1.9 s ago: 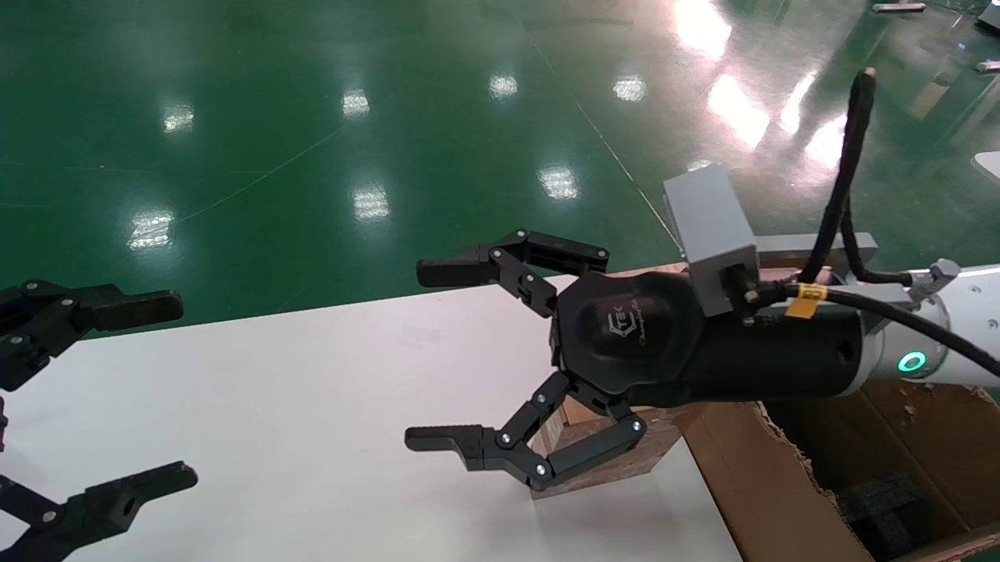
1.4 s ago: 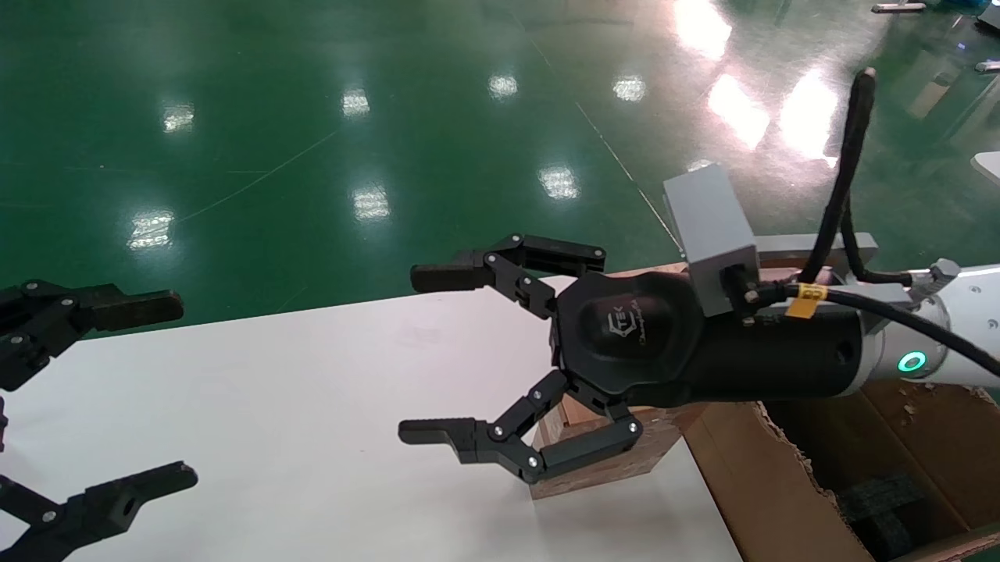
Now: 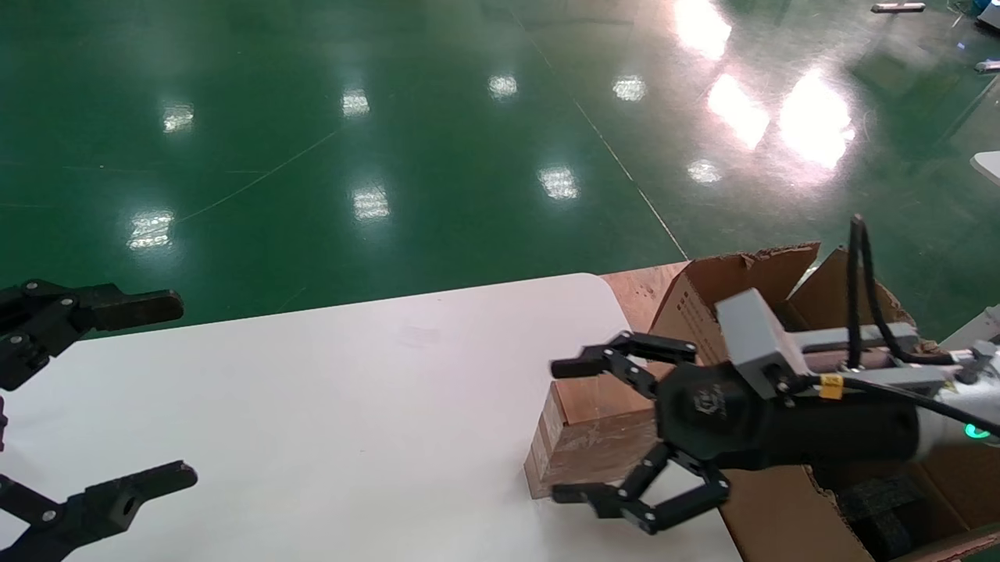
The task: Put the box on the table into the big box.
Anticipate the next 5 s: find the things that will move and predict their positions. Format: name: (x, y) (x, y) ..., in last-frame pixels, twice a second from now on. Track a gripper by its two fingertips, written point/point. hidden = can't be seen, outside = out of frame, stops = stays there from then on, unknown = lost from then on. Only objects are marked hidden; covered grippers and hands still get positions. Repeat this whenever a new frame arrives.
small brown cardboard box: (614, 426) (614, 426) (614, 426) (614, 426) (614, 426) (615, 428) (615, 430) (615, 427) (628, 356) (736, 157) (887, 307)
robot's left gripper: (84, 468)/(78, 317) (85, 466)/(80, 318) (99, 448)/(94, 328) (117, 411)/(113, 351) (121, 387)/(120, 371) (121, 383)/(120, 374) (119, 400)/(117, 359) (106, 436)/(100, 334) (88, 462)/(82, 320) stops
robot's right gripper: (546, 482)/(544, 385) (589, 479)/(588, 388) (613, 439)/(618, 361) (621, 414)/(630, 348) (613, 432)/(620, 366) (611, 444)/(617, 376) (610, 439)/(616, 376) (604, 426)/(609, 383) (612, 312)/(620, 286) (753, 116)/(773, 92) (882, 235)/(904, 216)

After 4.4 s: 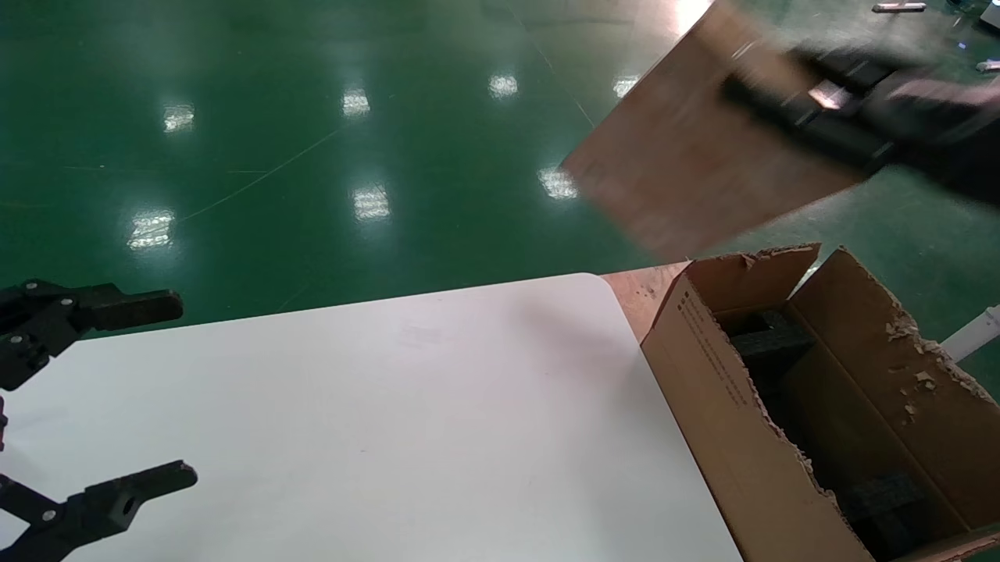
small brown cardboard box: (716, 137) (867, 287) (917, 356) (928, 356) (936, 345) (944, 333) (920, 348) (922, 372) (937, 378) (936, 389) (935, 397)
robot's right gripper: (729, 122)/(748, 98) (869, 220)/(890, 200) (954, 271)/(984, 262) outside outside outside (979, 304)/outside (979, 326)/outside (993, 333)/outside (986, 346)/outside (990, 356)/outside

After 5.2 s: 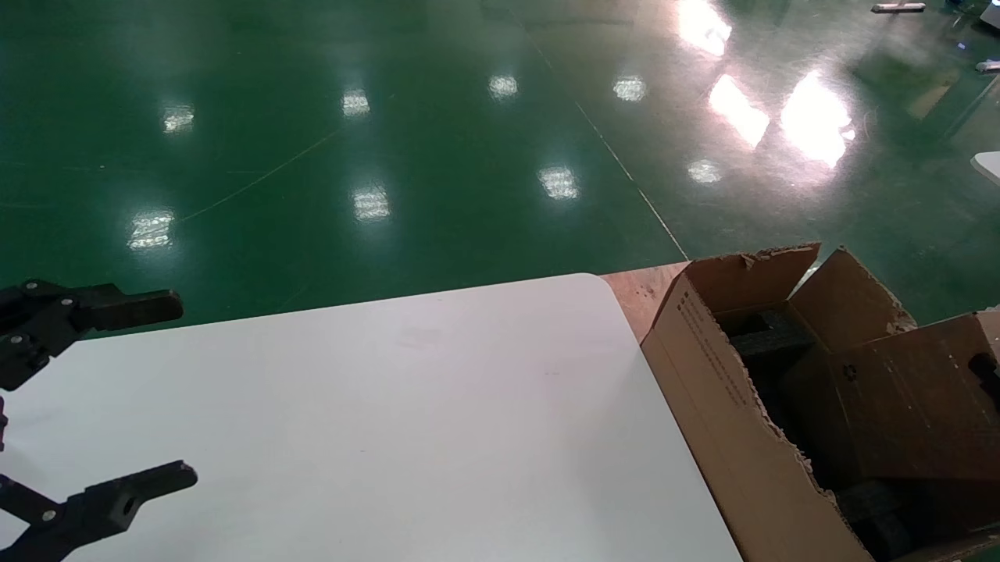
small brown cardboard box: (934, 400) (928, 404) (921, 408) (877, 405) (834, 439) stops
robot's right gripper: (985, 360)/outside (973, 372)/outside (970, 381)/outside (966, 385)/outside (946, 355)/outside (876, 253)/(944, 233) (792, 194)/(859, 157) (782, 169)/(849, 119) (671, 154)/(721, 70) (522, 235)/(545, 127) (424, 358)/(431, 230)

